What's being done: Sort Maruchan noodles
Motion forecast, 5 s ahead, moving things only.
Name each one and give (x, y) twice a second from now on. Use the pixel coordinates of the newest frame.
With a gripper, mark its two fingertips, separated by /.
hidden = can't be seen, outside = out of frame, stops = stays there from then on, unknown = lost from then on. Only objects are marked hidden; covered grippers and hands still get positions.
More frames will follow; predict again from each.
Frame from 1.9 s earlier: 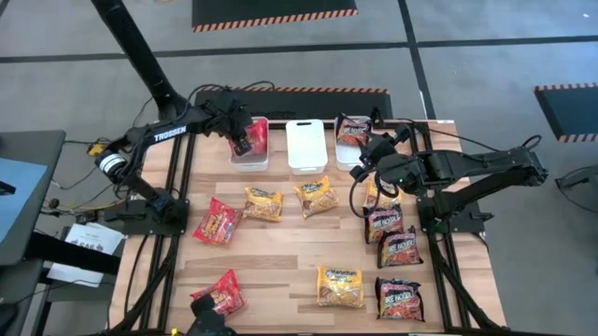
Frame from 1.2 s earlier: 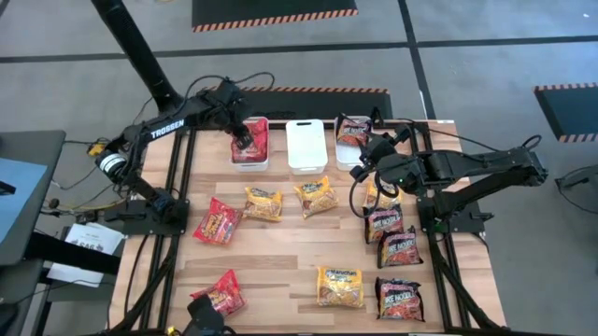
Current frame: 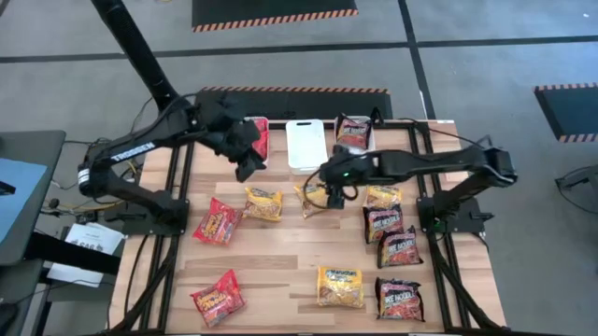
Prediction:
yellow noodle packet: (317, 196) (317, 196) (317, 196) (315, 194) (312, 182) (308, 138) (304, 120) (304, 127) stops
robot's left gripper: (264, 160)/(266, 166) (254, 172)/(257, 179) (254, 180)/(257, 186) (255, 179)/(258, 185) (252, 181)/(255, 187) stops
robot's right gripper: (317, 186)/(318, 172) (315, 203)/(315, 191) (316, 206)/(317, 196) (316, 204)/(316, 204) (306, 189)/(306, 189) (304, 143)/(304, 143) (302, 128)/(302, 128) (302, 132)/(302, 131) (301, 132)/(302, 128) (300, 146)/(302, 139) (304, 154)/(306, 149)

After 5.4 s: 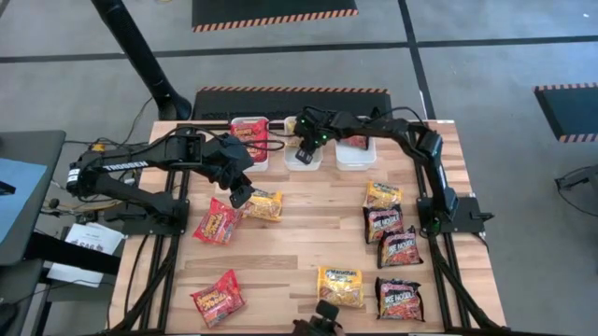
yellow noodle packet: (303, 133) (303, 134) (304, 135) (304, 136) (304, 136) (306, 135) (306, 124) (306, 117) (305, 121) (307, 128) (307, 131)
robot's right gripper: (301, 147)/(304, 142) (297, 138)/(300, 133) (294, 131)/(298, 123) (300, 143)/(305, 135) (303, 140)/(304, 137) (305, 140)/(305, 140) (303, 125)/(303, 125) (308, 123)/(308, 122) (305, 126)/(306, 121) (305, 131)/(307, 124) (317, 139)/(319, 132)

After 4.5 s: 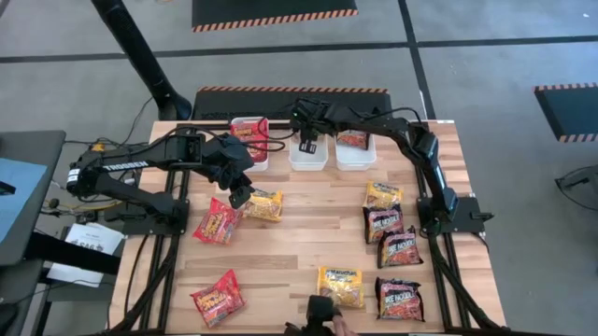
robot's right gripper: (305, 131)/(307, 124) (317, 139)/(319, 132) (330, 171)/(333, 165) (359, 210)/(362, 203) (382, 233)/(387, 226) (402, 230)/(406, 223) (407, 233)/(410, 223) (404, 241)/(406, 231) (399, 245)/(401, 235) (400, 244)/(400, 243) (395, 241)/(395, 241)

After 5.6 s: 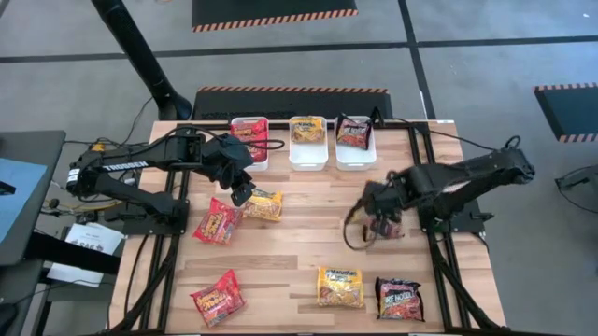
black fire noodle packet: (382, 222) (356, 149) (353, 132) (354, 138) stops
robot's left gripper: (253, 179)/(256, 186) (253, 179)/(256, 185) (252, 176)/(255, 182) (252, 176)/(255, 182) (252, 176)/(255, 183) (252, 176)/(255, 183) (250, 176)/(253, 182) (235, 200)/(239, 207) (218, 233)/(221, 241) (210, 249)/(215, 258) (209, 268)/(213, 278)
robot's right gripper: (377, 208)/(377, 208) (365, 147)/(365, 147) (362, 120)/(362, 120) (359, 133)/(359, 133) (359, 134)/(360, 132) (361, 130)/(364, 124) (360, 124)/(363, 118) (372, 133)/(376, 128) (371, 139)/(374, 133) (368, 152)/(371, 146) (362, 170)/(365, 165)

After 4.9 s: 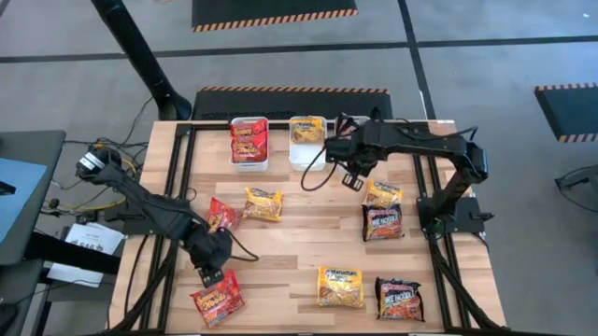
red noodle packet: (219, 299) (219, 299) (219, 299) (220, 301) (224, 308) (232, 297) (246, 263) (249, 210) (245, 159) (246, 139) (247, 140)
robot's left gripper: (210, 266)/(214, 275) (214, 273)/(216, 283) (219, 276)/(222, 286) (220, 288)/(222, 299) (225, 299)/(225, 300) (232, 294)/(232, 294) (245, 264)/(245, 264) (249, 205)/(249, 205) (241, 156)/(241, 156) (233, 130)/(233, 130) (240, 134)/(240, 134)
robot's right gripper: (363, 167)/(366, 161) (360, 182)/(363, 176) (359, 187)/(362, 182) (359, 189)/(362, 183) (358, 188)/(362, 183) (357, 188)/(361, 182) (357, 187)/(361, 181) (353, 186)/(357, 181) (349, 181)/(353, 176) (343, 176)/(347, 171) (340, 176)/(345, 171)

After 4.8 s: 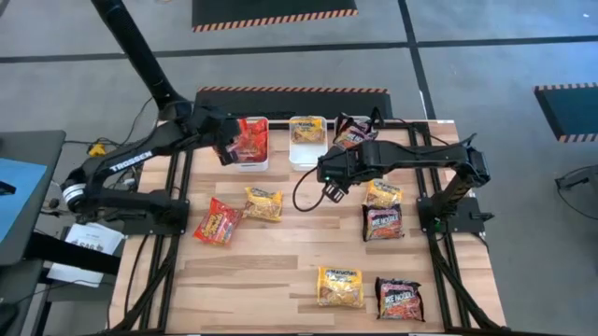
robot's left gripper: (237, 132)/(237, 132) (243, 135)/(243, 135) (231, 144)/(231, 144) (238, 152)/(238, 152) (243, 161)/(243, 161) (241, 156)/(241, 156) (239, 153)/(239, 153) (241, 163)/(241, 163) (247, 186)/(247, 186) (247, 201)/(247, 201) (250, 202)/(250, 202)
robot's right gripper: (340, 176)/(345, 171) (340, 176)/(345, 171) (339, 176)/(344, 171) (338, 176)/(342, 171) (338, 176)/(342, 171) (337, 177)/(342, 172) (337, 195)/(341, 190) (341, 231)/(346, 219) (344, 266)/(345, 252) (348, 282)/(346, 267) (345, 280)/(344, 266)

